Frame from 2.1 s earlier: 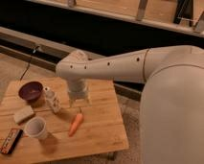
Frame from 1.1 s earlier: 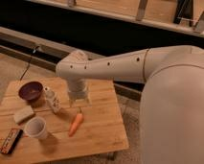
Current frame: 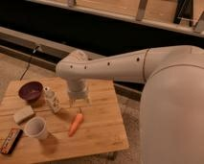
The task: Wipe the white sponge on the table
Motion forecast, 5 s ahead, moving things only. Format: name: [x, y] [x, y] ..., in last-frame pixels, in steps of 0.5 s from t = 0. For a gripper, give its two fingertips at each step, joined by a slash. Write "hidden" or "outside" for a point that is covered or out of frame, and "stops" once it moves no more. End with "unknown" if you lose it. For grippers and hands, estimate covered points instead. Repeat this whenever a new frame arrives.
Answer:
robot's right gripper: [72, 107]/[92, 105] [72, 107]/[92, 105] [68, 105]/[88, 102] [42, 105]/[63, 96] [14, 109]/[36, 94] outside/[19, 98] outside/[18, 99] [4, 114]/[22, 100] [4, 113]/[24, 102] [3, 114]/[24, 103] [9, 114]/[30, 106]

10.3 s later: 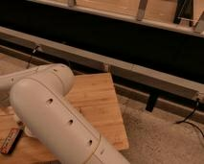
robot's right gripper: [9, 113]/[29, 109] [11, 114]/[30, 110] [12, 114]/[31, 110] [13, 115]/[32, 111] [17, 116]/[35, 113] [25, 115]/[30, 114] [27, 114]/[29, 114] [27, 114]/[28, 114] [29, 116]/[30, 115] [37, 116]/[38, 116] [41, 110]/[42, 110]

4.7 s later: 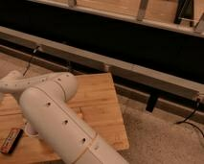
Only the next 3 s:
robot's right gripper: [41, 114]/[42, 113] [36, 110]/[38, 109] [30, 112]/[32, 111] [18, 114]/[20, 114] [12, 118]/[14, 118] [14, 123]/[15, 122] [16, 124]/[17, 123]

